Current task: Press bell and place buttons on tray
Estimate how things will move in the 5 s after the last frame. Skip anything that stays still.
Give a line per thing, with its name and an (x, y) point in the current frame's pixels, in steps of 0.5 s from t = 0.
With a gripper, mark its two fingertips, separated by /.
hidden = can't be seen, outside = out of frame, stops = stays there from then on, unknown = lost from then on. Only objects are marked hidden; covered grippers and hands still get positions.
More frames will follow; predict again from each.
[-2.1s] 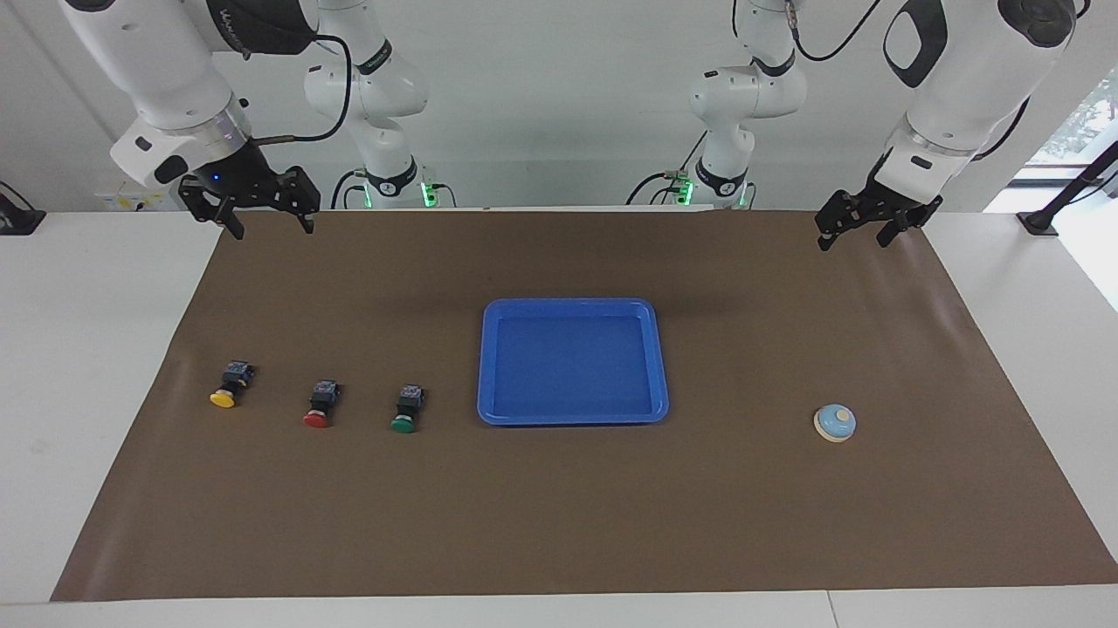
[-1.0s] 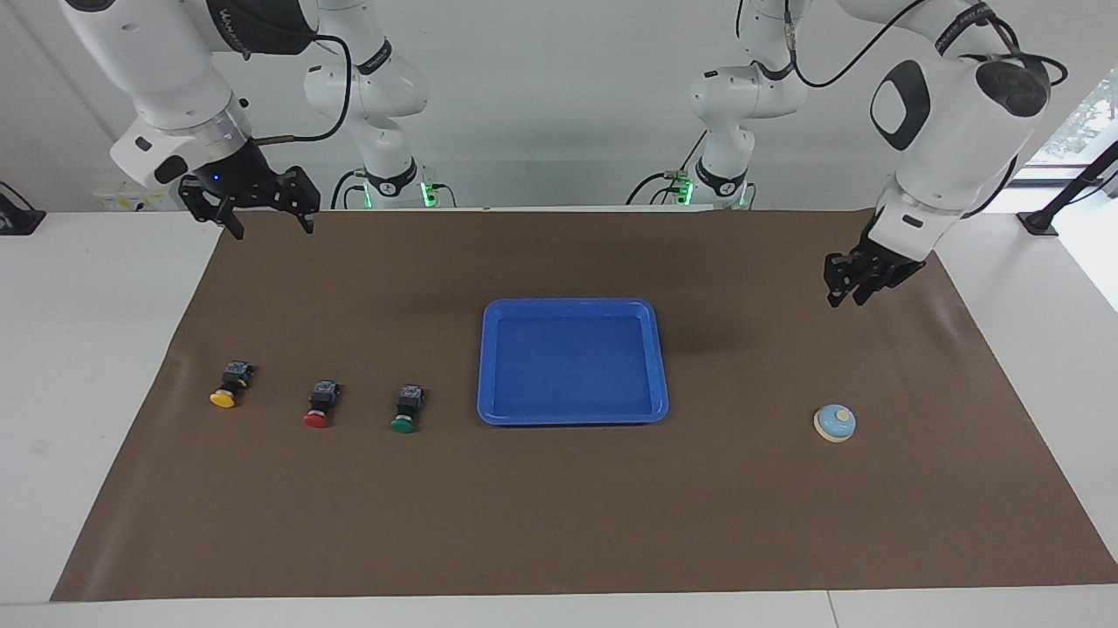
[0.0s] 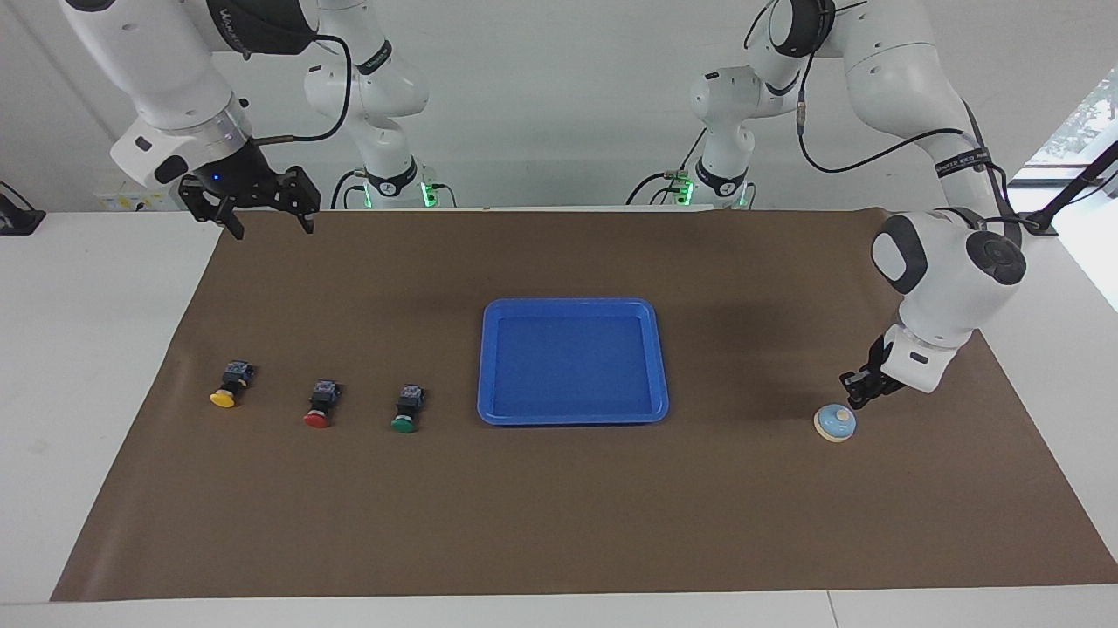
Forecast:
robot's left gripper: (858, 403)/(858, 403) (845, 411)/(846, 411) (845, 407)/(845, 407) (873, 351)/(878, 350) (845, 277)/(894, 271) (816, 248)/(872, 245) stops
robot's right gripper: (242, 233)/(307, 228) (242, 233)/(307, 228) (242, 233)/(307, 228) (245, 231)/(309, 225) (246, 230)/(311, 225) (267, 259)/(330, 255) (342, 333)/(395, 334) (376, 388)/(426, 390) (386, 399)/(434, 400) (402, 406)/(424, 408) (403, 395)/(425, 397)

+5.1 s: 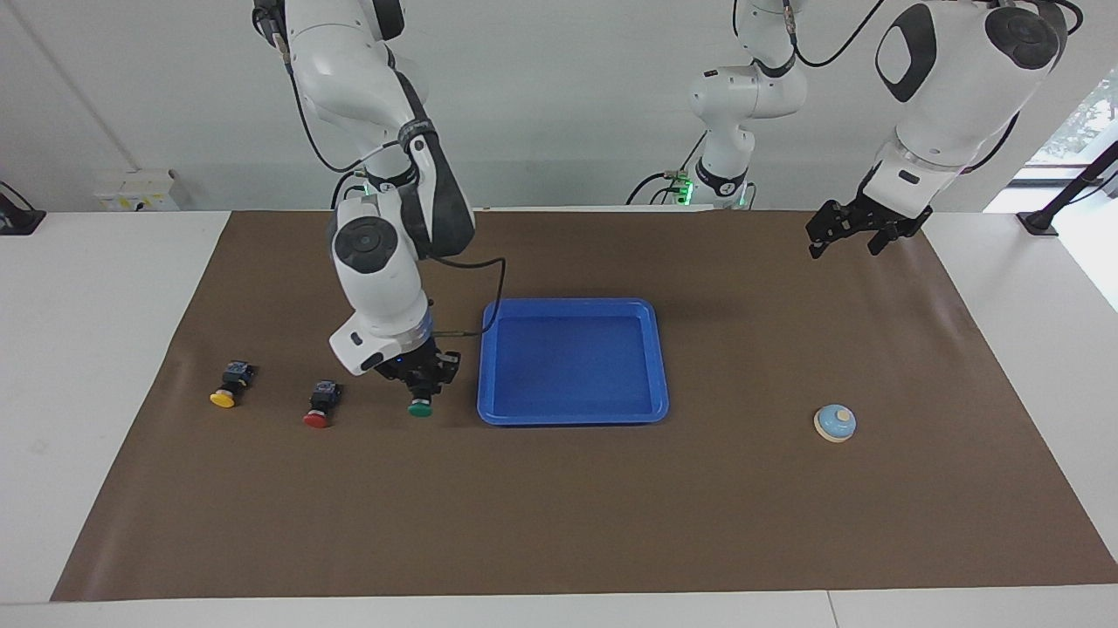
green push button: (421, 392) (509, 358) (520, 366) stops
red push button: (321, 403) (321, 403) (321, 403) (321, 403) (321, 403) (321, 403) (321, 403) (321, 403) (324, 399) (419, 378) (515, 356)
robot's right gripper: (413, 388)/(436, 389) (498, 354)/(520, 353) (508, 364)/(528, 363) (513, 362)/(536, 362) (424, 343)/(476, 352) (271, 365)/(323, 374) (286, 391)/(335, 399) (300, 394)/(343, 400) (309, 395)/(330, 398) (357, 381)/(381, 382) (506, 348)/(529, 348)

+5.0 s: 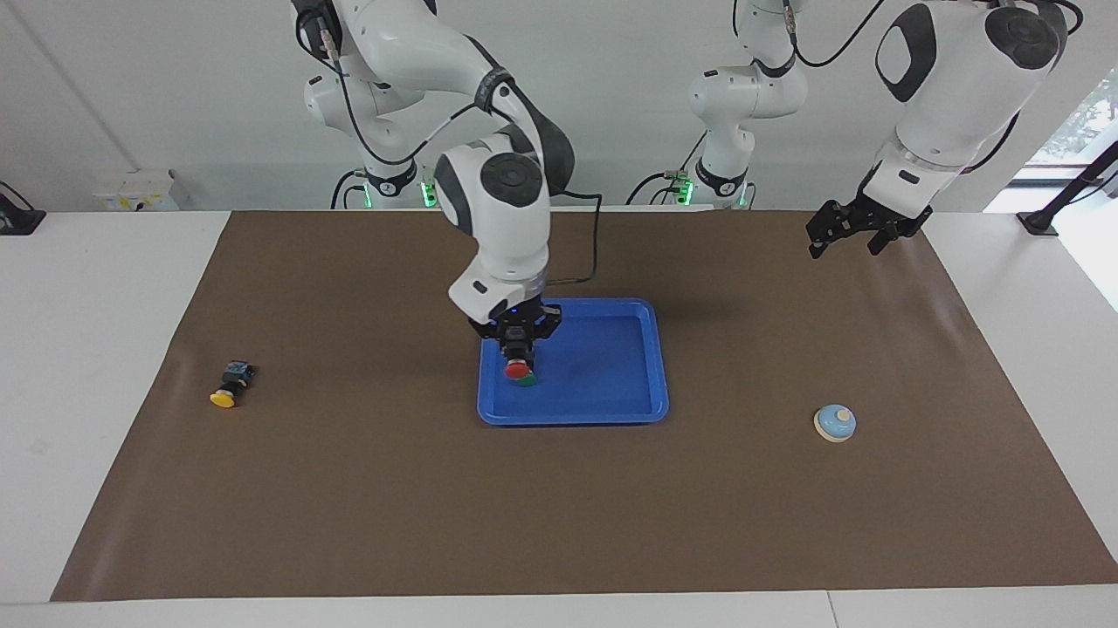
red push button: (517, 356) (571, 369) stops
yellow push button: (231, 384) (231, 384) (231, 384) (231, 384) (231, 384) (231, 384) (231, 384) (226, 383) (228, 382) (313, 368) (474, 336)
robot's right gripper: (509, 347)/(532, 347) (560, 365)/(581, 364) (557, 367)/(577, 366) (543, 349)/(589, 351) (415, 351)/(470, 363) (231, 369)/(288, 381) (200, 381)/(247, 393) (203, 377)/(247, 385) (221, 380)/(241, 383) (288, 363)/(312, 366) (483, 324)/(506, 327)

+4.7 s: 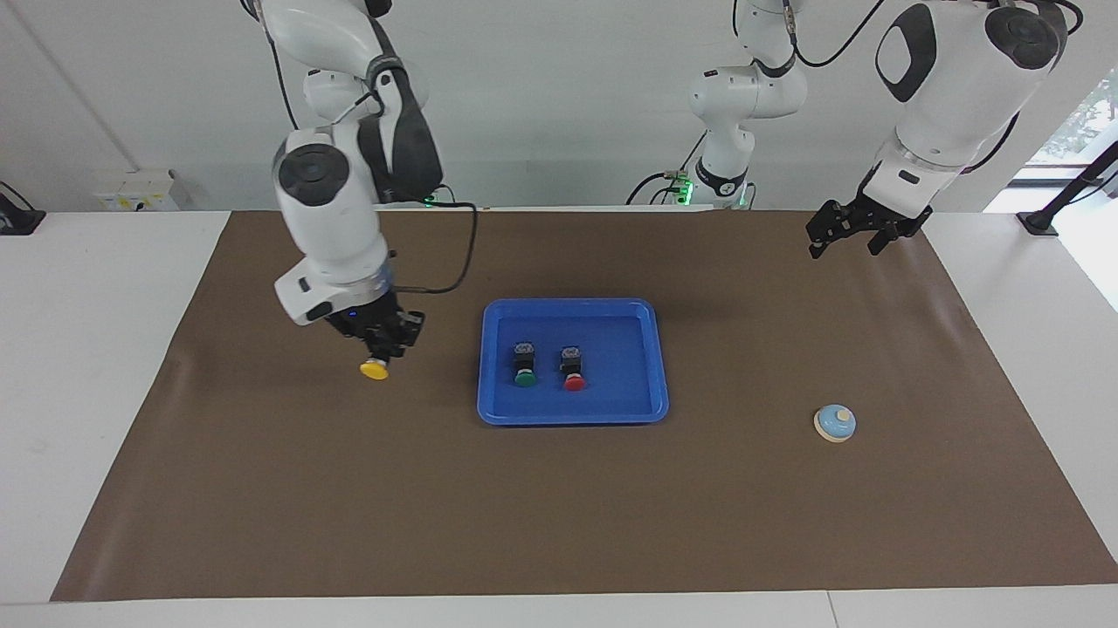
yellow push button: (379, 356) (558, 320) (616, 338) (617, 351) stops
robot's left gripper: (818, 253)/(872, 248) (818, 253)/(872, 248) (818, 253)/(872, 248) (818, 253)/(872, 248) (818, 253)/(872, 248) (818, 253)/(872, 248) (818, 253)/(872, 248) (818, 253)/(872, 248) (813, 252)/(868, 248) (827, 307)/(847, 305) (833, 383)/(833, 383)
robot's right gripper: (381, 347)/(405, 350) (551, 314)/(574, 317) (607, 337)/(627, 339) (607, 351)/(627, 352) (597, 351)/(631, 354) (537, 347)/(588, 357) (405, 337)/(463, 346) (304, 302)/(367, 303) (266, 236)/(332, 237) (250, 219)/(314, 223) (258, 220)/(321, 222)

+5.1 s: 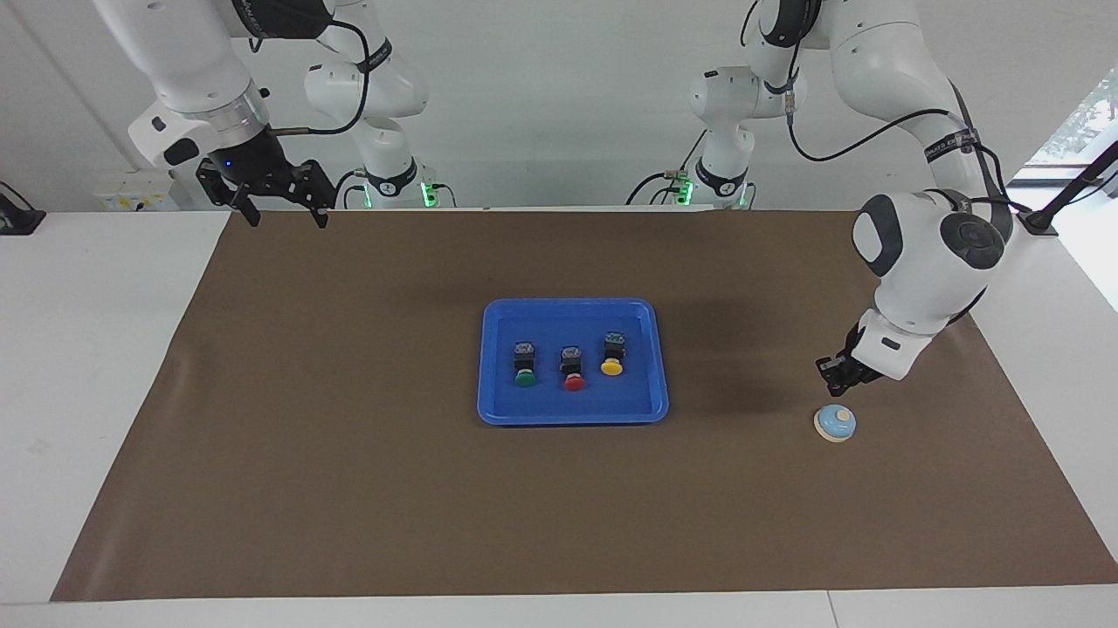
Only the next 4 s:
robot's left gripper: (838, 390)/(838, 390) (846, 407)/(847, 407) (845, 412)/(846, 412) (844, 416)/(845, 416) (871, 356)/(873, 355) (848, 262)/(890, 256) (825, 256)/(879, 250) stops

